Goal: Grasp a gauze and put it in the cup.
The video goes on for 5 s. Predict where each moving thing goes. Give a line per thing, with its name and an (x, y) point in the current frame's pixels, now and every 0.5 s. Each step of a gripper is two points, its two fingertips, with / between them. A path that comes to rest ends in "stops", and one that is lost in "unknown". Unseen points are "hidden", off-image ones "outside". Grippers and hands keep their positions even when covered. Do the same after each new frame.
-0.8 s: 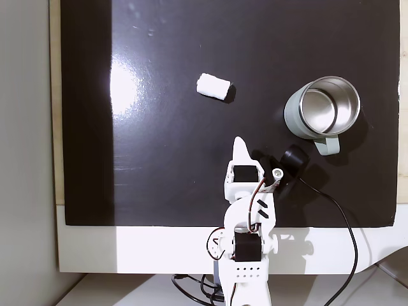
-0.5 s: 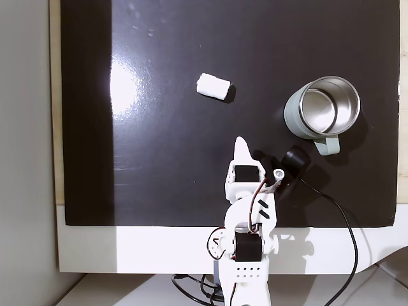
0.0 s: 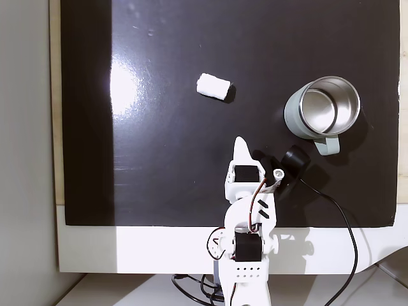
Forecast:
white gauze roll: (214, 87) (214, 87) (214, 87) (214, 87) (214, 87) hidden hidden hidden hidden hidden (331, 101)
gripper: (242, 138)/(242, 138) (231, 127)/(231, 127) (212, 107)/(215, 101) (203, 99)/(217, 76) (215, 101)/(232, 78) (213, 98)/(229, 76) (207, 94)/(217, 80) (207, 97)/(209, 93) (224, 92)/(227, 88) (287, 100)/(292, 96) (335, 108)/(340, 104)

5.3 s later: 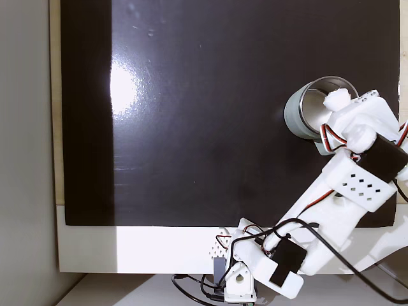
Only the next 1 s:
white gauze roll: (341, 103) (342, 103) (317, 105)
gripper: (340, 111)/(346, 107) (341, 110)/(347, 107) (331, 109)/(371, 83)

